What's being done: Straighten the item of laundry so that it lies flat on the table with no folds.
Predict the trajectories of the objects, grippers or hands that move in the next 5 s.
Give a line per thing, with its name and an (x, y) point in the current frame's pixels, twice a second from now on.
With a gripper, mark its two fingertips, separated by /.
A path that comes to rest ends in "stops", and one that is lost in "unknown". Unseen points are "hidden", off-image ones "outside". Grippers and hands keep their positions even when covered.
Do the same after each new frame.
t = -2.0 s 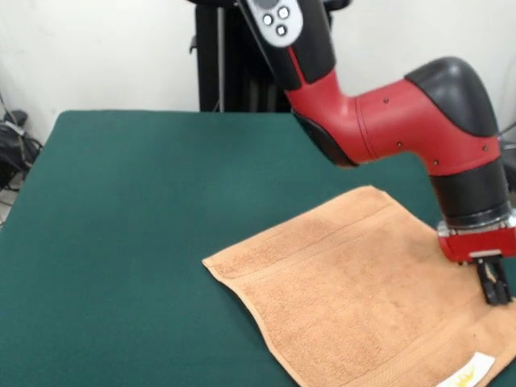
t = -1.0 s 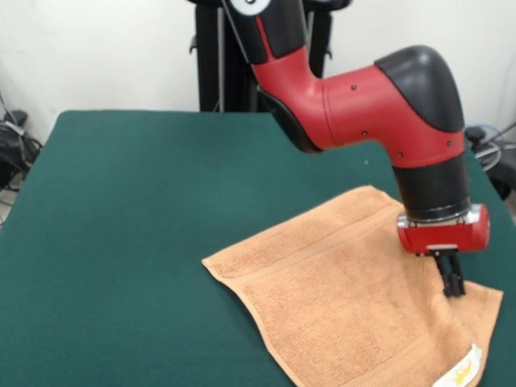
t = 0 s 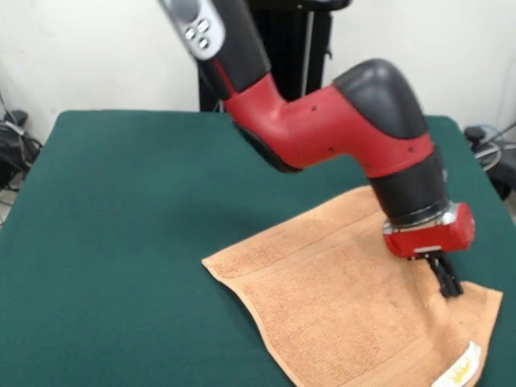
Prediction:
orange towel: (365, 298) (364, 298) (364, 298) (364, 298) (365, 298) (370, 297) (375, 294) stops
gripper: (457, 299)/(457, 299) (455, 295)/(455, 295) (456, 294)/(456, 294) (456, 294)/(456, 294) (460, 293)/(460, 293) (474, 290)/(474, 290) (500, 281)/(500, 281) outside outside outside outside

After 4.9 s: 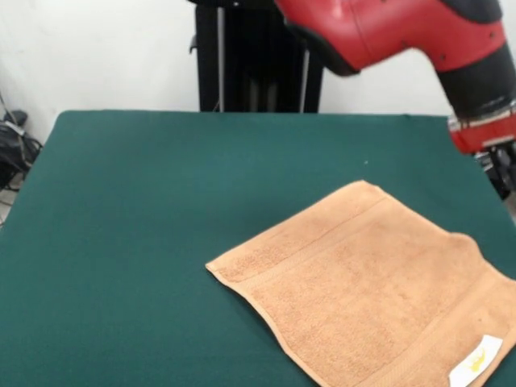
gripper: outside (514, 141)/(514, 141) (446, 106)/(446, 106) (355, 91)/(355, 91) (328, 107)/(328, 107) (359, 146)/(359, 146) (340, 155)/(340, 155) (342, 153)/(342, 153) (373, 157)/(373, 157) (367, 168)/(367, 168) (369, 171)/(369, 171)

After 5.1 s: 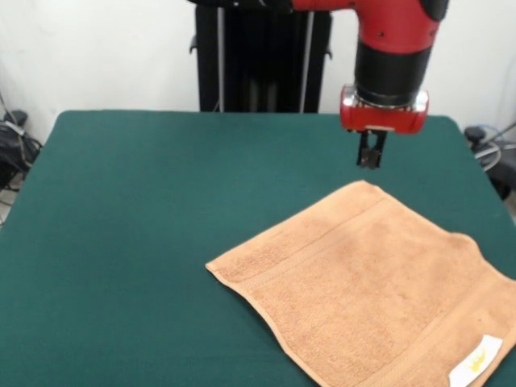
gripper: (370, 168)/(370, 168) (371, 145)/(371, 145) (367, 162)/(367, 162) (361, 209)/(361, 209) (352, 217)/(352, 217) (378, 226)/(378, 226) (380, 238)/(380, 238) stops

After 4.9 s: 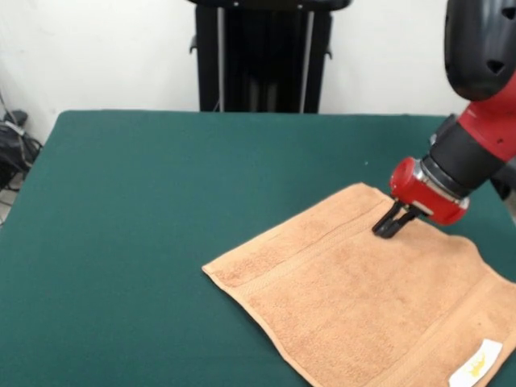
gripper: (380, 240)/(380, 240) (380, 240)/(380, 240) (379, 241)/(379, 241) (376, 245)/(376, 245) (365, 268)/(365, 268) (384, 232)/(384, 232) (433, 200)/(433, 200) (432, 198)/(432, 198) (391, 216)/(391, 216) (409, 217)/(409, 217) (416, 222)/(416, 222)

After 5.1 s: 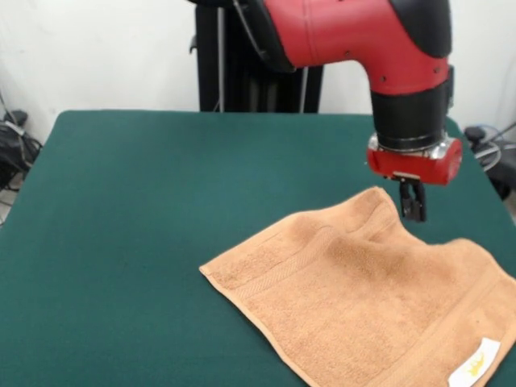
gripper: (417, 222)/(417, 222) (419, 224)/(419, 224) (431, 212)/(431, 212) (399, 207)/(399, 207) (396, 204)/(396, 204) (412, 196)/(412, 196) (403, 175)/(403, 175) (410, 170)/(410, 170) (414, 181)/(414, 181) (397, 197)/(397, 197) (386, 199)/(386, 199)

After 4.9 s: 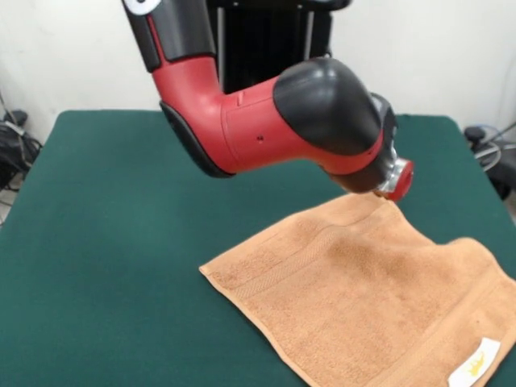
gripper: (387, 199)/(387, 199) (380, 192)/(380, 192) (378, 174)/(378, 174) (378, 174)/(378, 174) (379, 192)/(379, 192) (378, 193)/(378, 193) (377, 194)/(377, 194) (378, 200)/(378, 200) (381, 210)/(381, 210) (376, 209)/(376, 209) (344, 195)/(344, 195)

